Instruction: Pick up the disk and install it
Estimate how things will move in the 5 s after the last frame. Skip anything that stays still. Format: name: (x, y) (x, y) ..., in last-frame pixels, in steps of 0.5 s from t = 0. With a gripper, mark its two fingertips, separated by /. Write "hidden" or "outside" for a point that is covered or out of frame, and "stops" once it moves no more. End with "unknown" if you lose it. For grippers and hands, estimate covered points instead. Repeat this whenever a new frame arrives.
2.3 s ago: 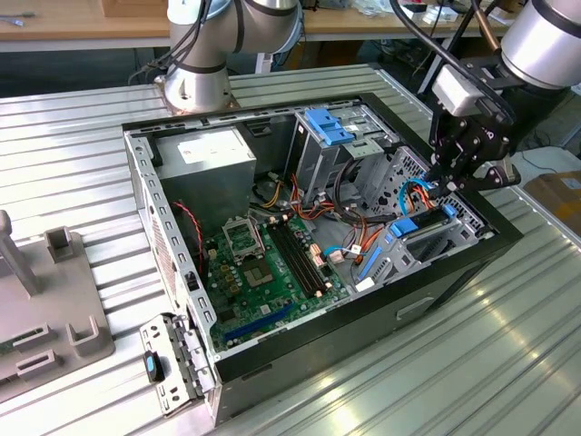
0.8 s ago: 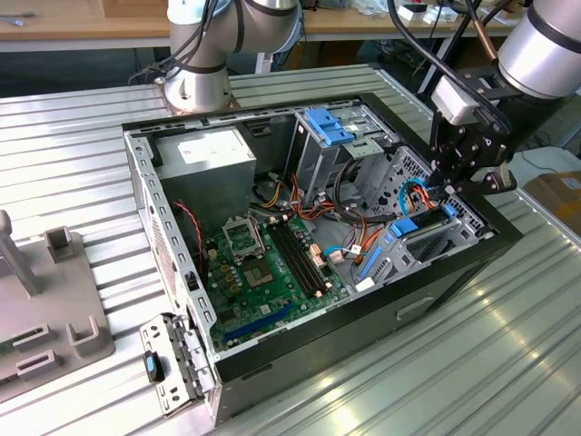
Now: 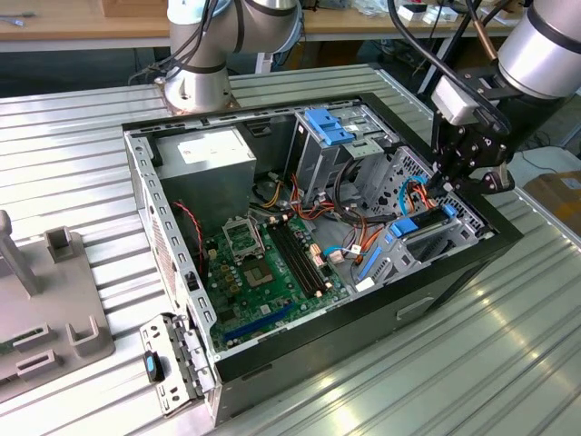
gripper: (436, 186)/(438, 190) (436, 187)/(439, 191) (438, 187)/(440, 190) (439, 188)/(442, 192) (438, 192)/(440, 196) (437, 195)/(439, 199) (435, 197)/(437, 201) (434, 197)/(437, 201) (432, 201)/(434, 204) (429, 204)/(432, 207) (428, 205)/(431, 209)

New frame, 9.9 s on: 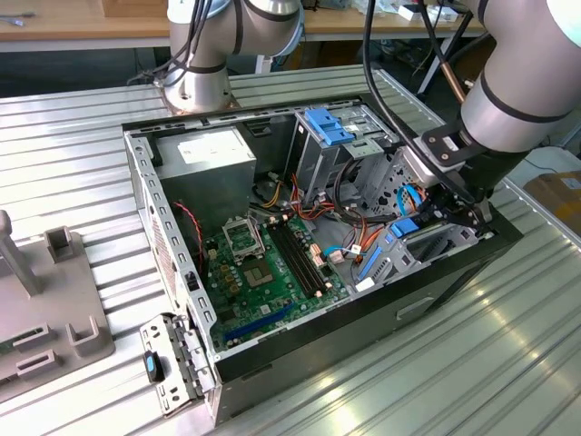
gripper: (430, 208)/(433, 212) (430, 209)/(432, 213) (428, 207)/(434, 215) (430, 204)/(436, 213) (435, 198)/(441, 206) (439, 192)/(445, 200) (439, 191)/(446, 200) (439, 192)/(445, 201) (431, 196)/(437, 205) (419, 202)/(424, 211) (416, 201)/(422, 210)

